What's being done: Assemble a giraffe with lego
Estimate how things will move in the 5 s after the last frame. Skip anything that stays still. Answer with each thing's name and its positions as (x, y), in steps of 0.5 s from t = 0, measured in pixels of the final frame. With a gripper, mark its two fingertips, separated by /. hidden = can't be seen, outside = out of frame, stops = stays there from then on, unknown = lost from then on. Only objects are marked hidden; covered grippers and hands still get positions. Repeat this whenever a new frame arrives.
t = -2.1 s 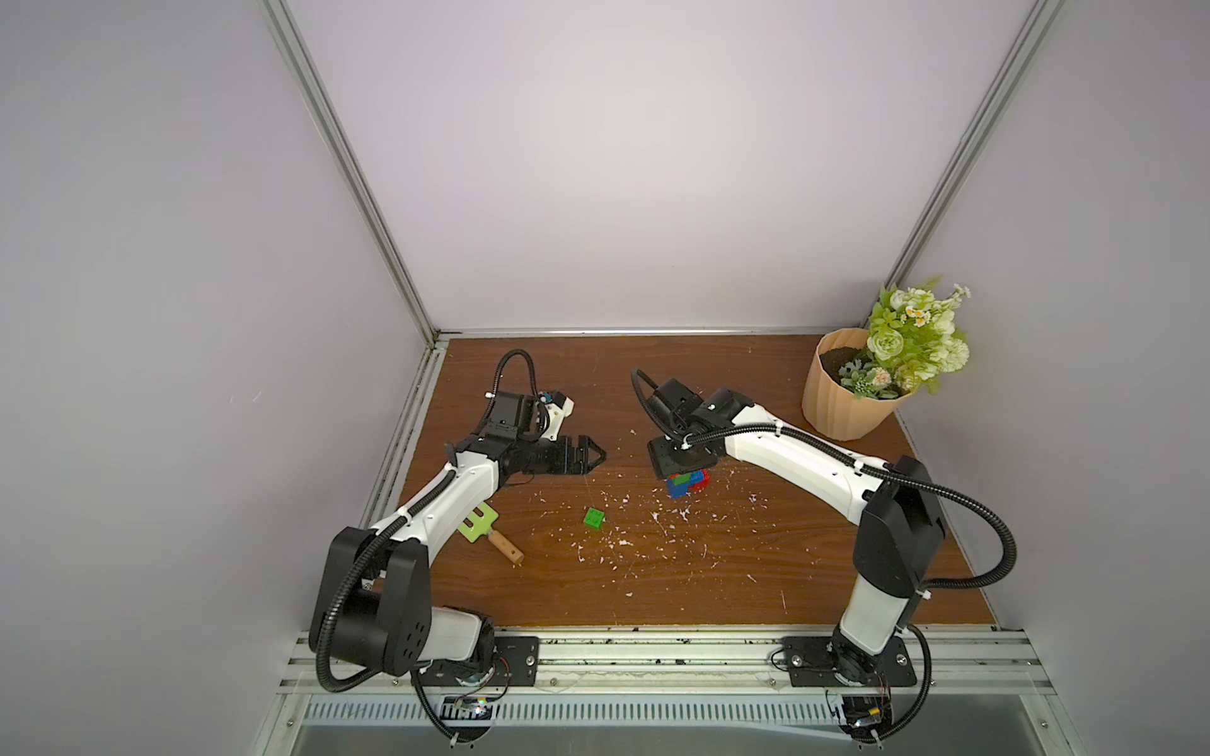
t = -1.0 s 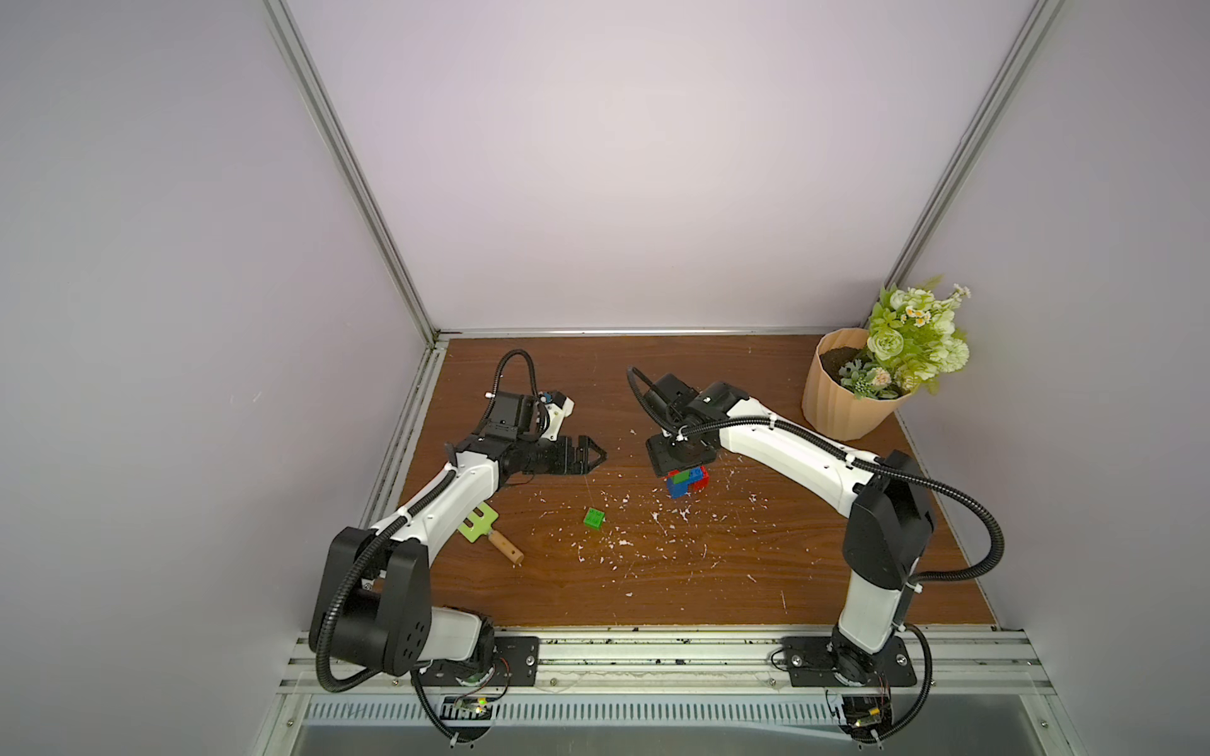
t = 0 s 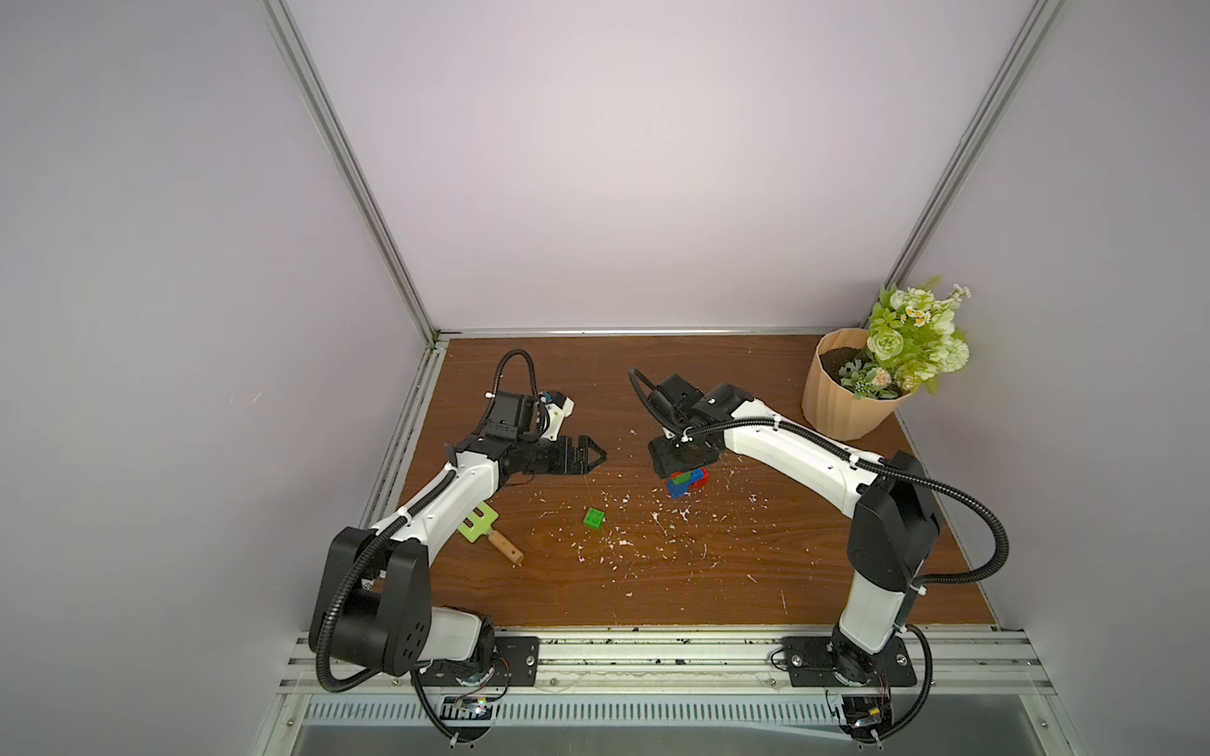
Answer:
robot's left gripper: (571, 457)/(605, 456) (571, 457)/(605, 456) (571, 457)/(605, 456) (570, 456)/(604, 455) (555, 452)/(590, 448) (542, 454)/(578, 447) stops
robot's right gripper: (659, 470)/(687, 462) (658, 467)/(687, 460) (651, 449)/(686, 440) (640, 461)/(673, 447) (607, 503)/(630, 482) (589, 523)/(605, 504) (585, 531)/(599, 512) (586, 530)/(599, 512) stops

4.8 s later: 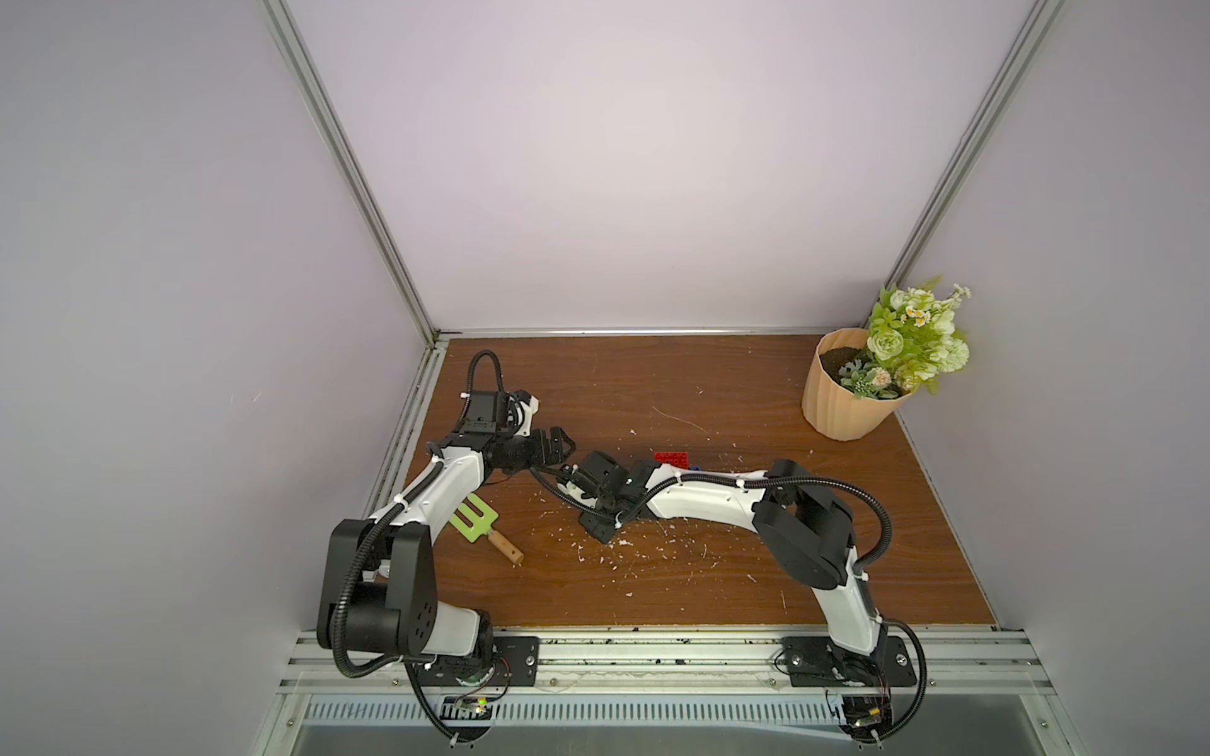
robot's right gripper: (589, 527)/(598, 514) (606, 521)/(616, 509) (637, 529)/(649, 519) (641, 527)/(656, 515) (638, 524)/(656, 509) (640, 526)/(656, 513) (641, 527)/(655, 514) (643, 527)/(654, 517) (632, 492)/(644, 484) (666, 443)/(680, 440) (671, 448)/(686, 447)

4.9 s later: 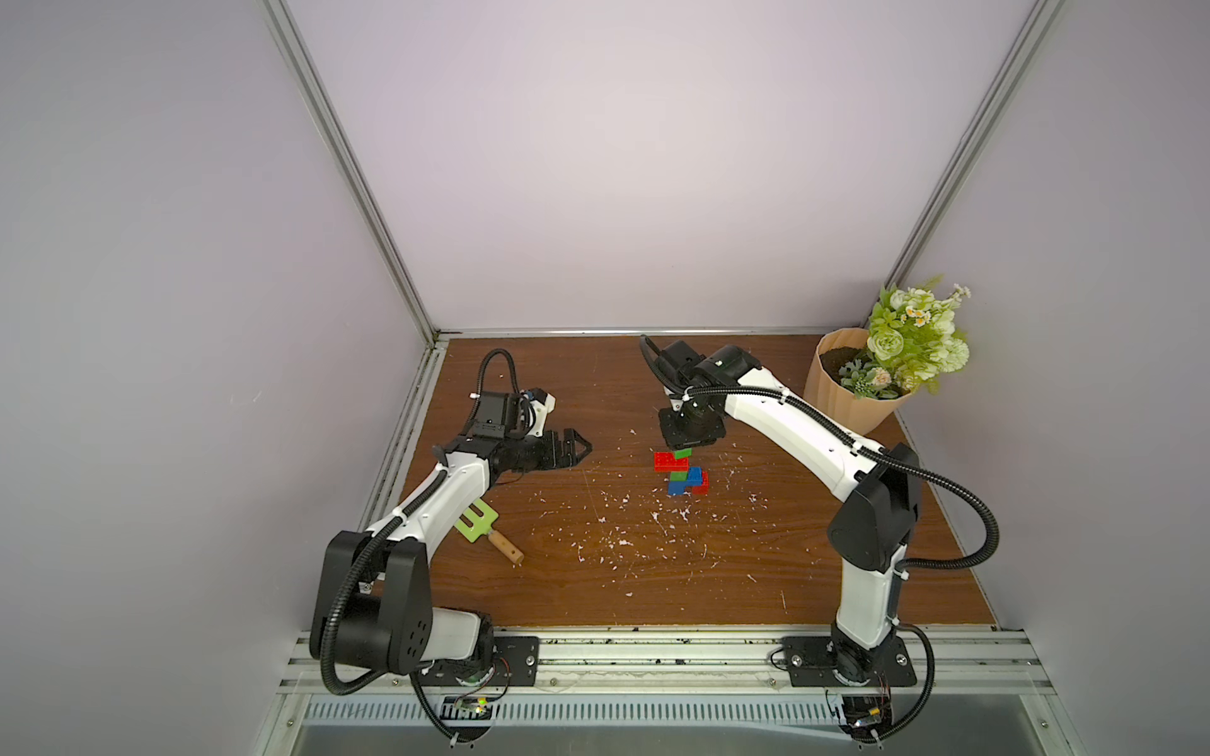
robot's right gripper: (671, 447)/(685, 445) (671, 453)/(685, 452) (671, 452)/(686, 452) (672, 453)/(687, 454) (673, 458)/(687, 459) (671, 456)/(685, 457) (671, 458)/(686, 458) (672, 461)/(686, 461) (669, 456)/(685, 455) (658, 447)/(689, 444) (674, 486)/(704, 476)

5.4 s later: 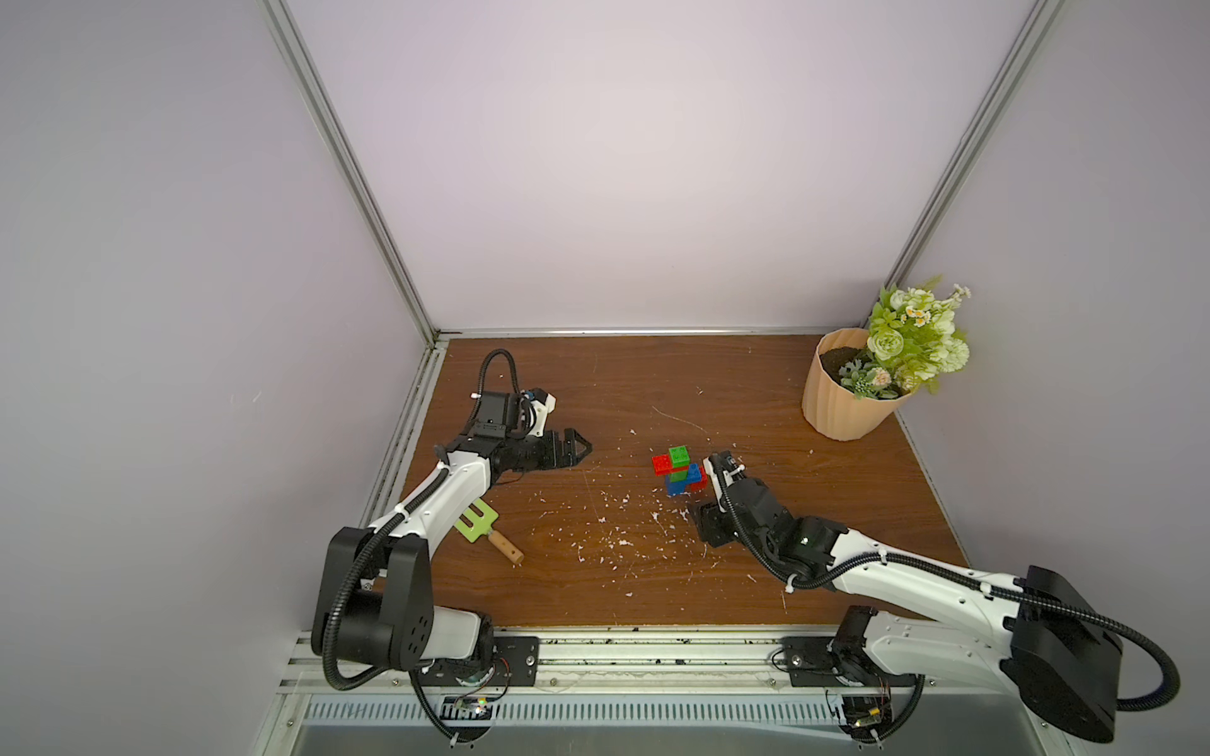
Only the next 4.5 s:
long red lego brick: (669, 463) (669, 463) (669, 463) (669, 463) (669, 460) (662, 445) (654, 424) (657, 420) (670, 440) (683, 463)
small green lego brick: (679, 455) (679, 455) (679, 455) (678, 455) (676, 451) (670, 435) (661, 413) hidden hidden hidden
blue, green and red lego assembly: (684, 480) (684, 480) (684, 480) hidden hidden hidden hidden (680, 451) (695, 474) (707, 499)
robot's right gripper: (687, 508)/(713, 499) (673, 493)/(697, 482) (665, 489)/(688, 479) (661, 479)/(684, 469) (661, 475)/(680, 467) (664, 472)/(678, 466) (656, 443)/(671, 438) (664, 434)/(679, 430) (673, 452)/(689, 450) (682, 476)/(698, 475)

